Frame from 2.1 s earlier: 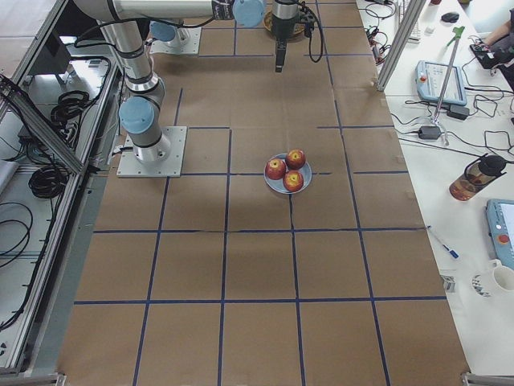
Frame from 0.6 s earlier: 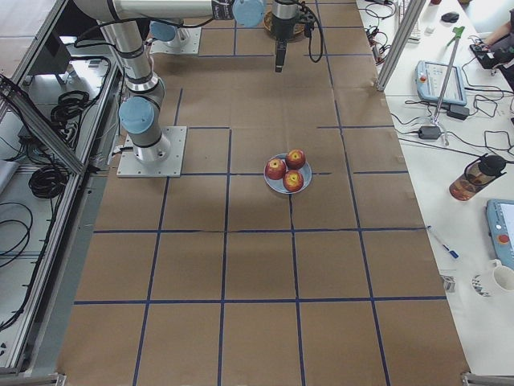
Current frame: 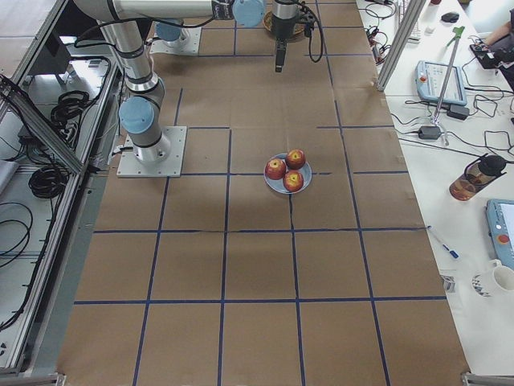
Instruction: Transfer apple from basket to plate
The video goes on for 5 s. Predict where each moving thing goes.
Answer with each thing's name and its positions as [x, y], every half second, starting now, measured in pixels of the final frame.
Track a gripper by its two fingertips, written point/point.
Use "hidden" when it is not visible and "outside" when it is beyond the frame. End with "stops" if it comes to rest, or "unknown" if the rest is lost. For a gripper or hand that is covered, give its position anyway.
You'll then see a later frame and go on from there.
robot's left gripper: outside outside/[279, 2] [285, 3]/[283, 12] [287, 11]/[285, 20] [288, 17]/[285, 26] [286, 22]/[284, 30] [286, 24]/[285, 31] [286, 22]/[285, 27] [287, 18]/[287, 24] [287, 36]/[290, 42] [289, 61]/[292, 68]

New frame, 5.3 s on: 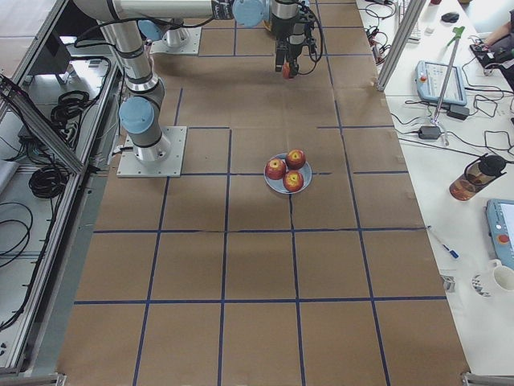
red-yellow apple: [289, 71] [286, 78] stops
robot's left gripper: [288, 71]/[291, 78] [285, 77]/[287, 84] [283, 80]/[285, 87] [282, 81]/[284, 88] [283, 74]/[287, 85] [287, 32]/[289, 44] outside outside stops
robot's right gripper: [279, 55]/[278, 71] [279, 55]/[277, 71] [278, 56]/[277, 72] [277, 56]/[276, 72] [275, 56]/[274, 72] [275, 55]/[273, 72] [279, 50]/[278, 65] [285, 51]/[284, 64] [286, 64]/[286, 77] [282, 76]/[283, 89] [284, 78]/[285, 89]

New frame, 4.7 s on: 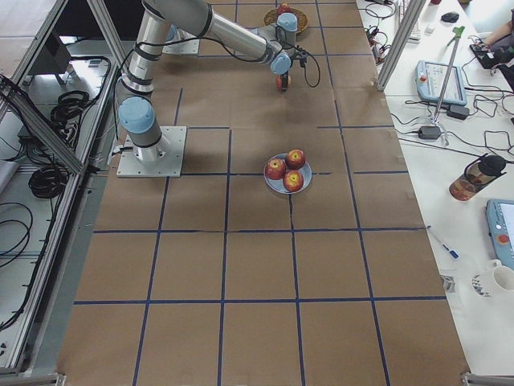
red-yellow apple: [283, 82] [288, 79] [292, 77] [294, 94] [294, 129] [290, 150] [288, 156] [288, 159] stops
robot's right gripper: [282, 77]/[283, 90] [286, 78]/[287, 87] [293, 74]/[294, 81] [299, 86]/[301, 94] [296, 126]/[300, 137] [288, 149]/[294, 159] [287, 155]/[292, 165] [289, 157]/[294, 167] [287, 158]/[292, 169] [289, 146]/[299, 163] [296, 111]/[305, 129]

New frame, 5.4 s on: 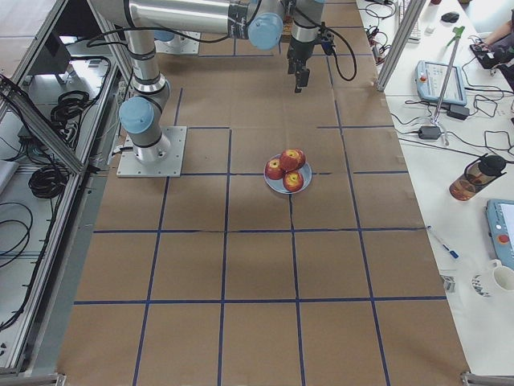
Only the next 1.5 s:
robot's right gripper: [291, 75]/[297, 92] [276, 56]/[278, 73] stops

